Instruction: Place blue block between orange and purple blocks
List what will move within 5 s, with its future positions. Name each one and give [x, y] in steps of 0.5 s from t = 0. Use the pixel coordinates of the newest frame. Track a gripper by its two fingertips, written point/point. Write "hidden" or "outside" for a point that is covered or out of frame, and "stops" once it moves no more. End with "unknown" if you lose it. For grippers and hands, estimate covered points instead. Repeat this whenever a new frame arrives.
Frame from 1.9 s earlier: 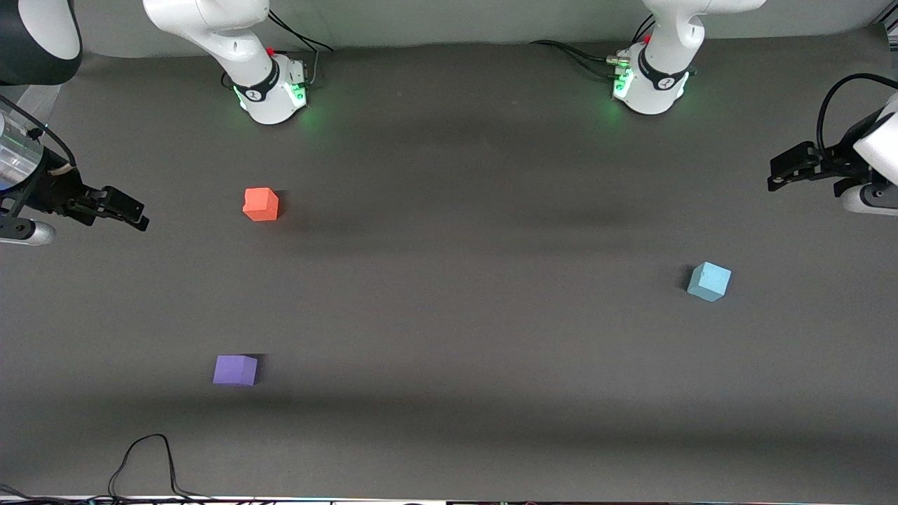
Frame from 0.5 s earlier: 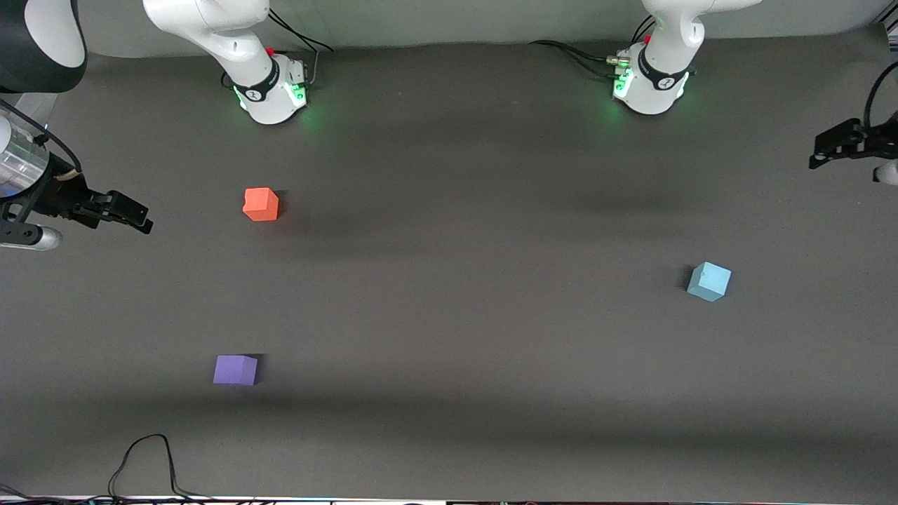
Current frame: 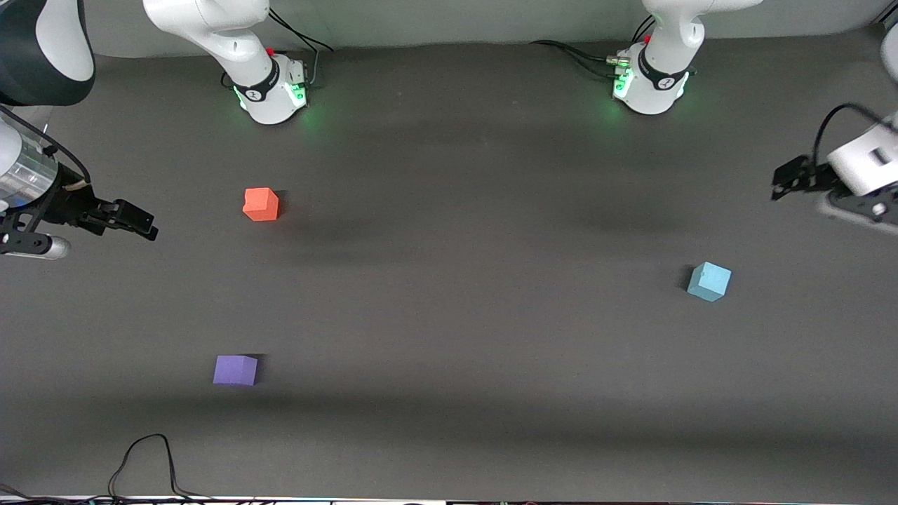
light blue block: [710, 282] [710, 282] [710, 282] [709, 283] [707, 285] [708, 287] [708, 290] [750, 272] [797, 241] [612, 231] [446, 220]
robot's left gripper: [777, 195]/[831, 211] [717, 237]/[759, 253] [690, 259]/[727, 274] [697, 263]/[734, 278] [700, 270]/[739, 284] [697, 270]/[735, 284] [700, 277]/[724, 284] [732, 271]/[759, 278] [794, 228]/[828, 233] [589, 219]/[617, 218] [436, 213]/[457, 211]
robot's right gripper: [106, 231]/[154, 236] [127, 239]/[173, 243] [141, 251]/[186, 255] [147, 251]/[193, 254] [146, 250]/[191, 253] [144, 249]/[190, 253] [144, 249]/[189, 253] [144, 248]/[189, 253] [159, 246]/[204, 252] [169, 248]/[215, 254] [183, 259]/[229, 264]

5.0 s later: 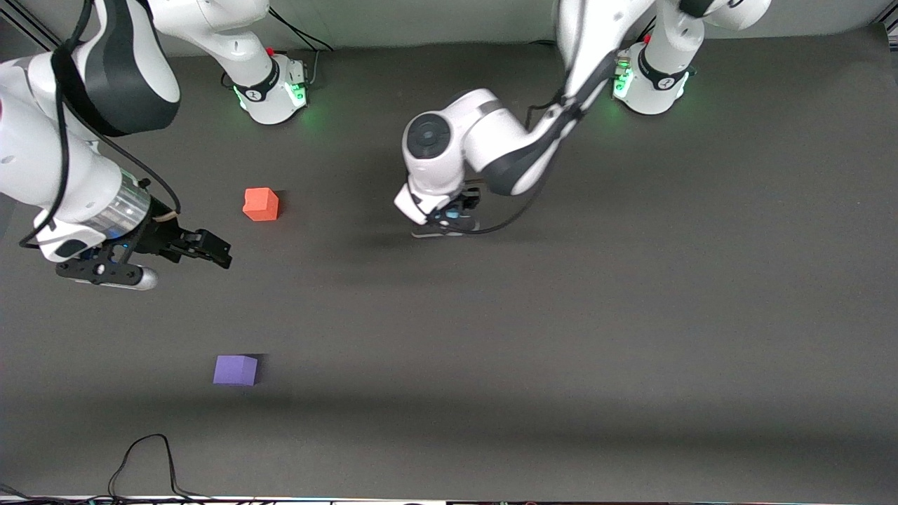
light blue block: [446, 220] [446, 223] [445, 226] [445, 229] [445, 229] [446, 230] [438, 239] [398, 254] [301, 265] [234, 273] [244, 278]
robot's left gripper: [439, 213]/[460, 211] [431, 221]/[451, 218] [436, 219]/[477, 214] [605, 205]/[662, 204] [751, 226]/[810, 229] [768, 222]/[829, 226] [781, 209]/[843, 210] [771, 202]/[832, 205] [770, 195]/[831, 198] stops
robot's right gripper: [181, 258]/[227, 263] [204, 271]/[249, 276] [265, 270]/[308, 276] [349, 258]/[392, 262] [424, 231]/[461, 230] [424, 219]/[459, 217] [429, 229]/[450, 228] [390, 246]/[413, 248] [278, 262]/[301, 264] [227, 260]/[248, 265] [245, 269]/[263, 272]

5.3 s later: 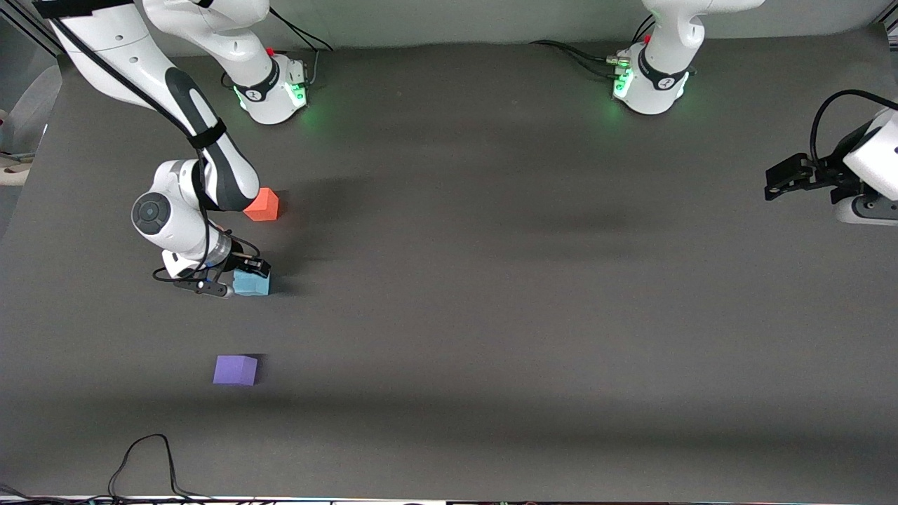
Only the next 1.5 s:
robot's right gripper: [243, 269]/[265, 274] [211, 265]/[245, 273] [150, 226]/[192, 230] [103, 205]/[149, 207]

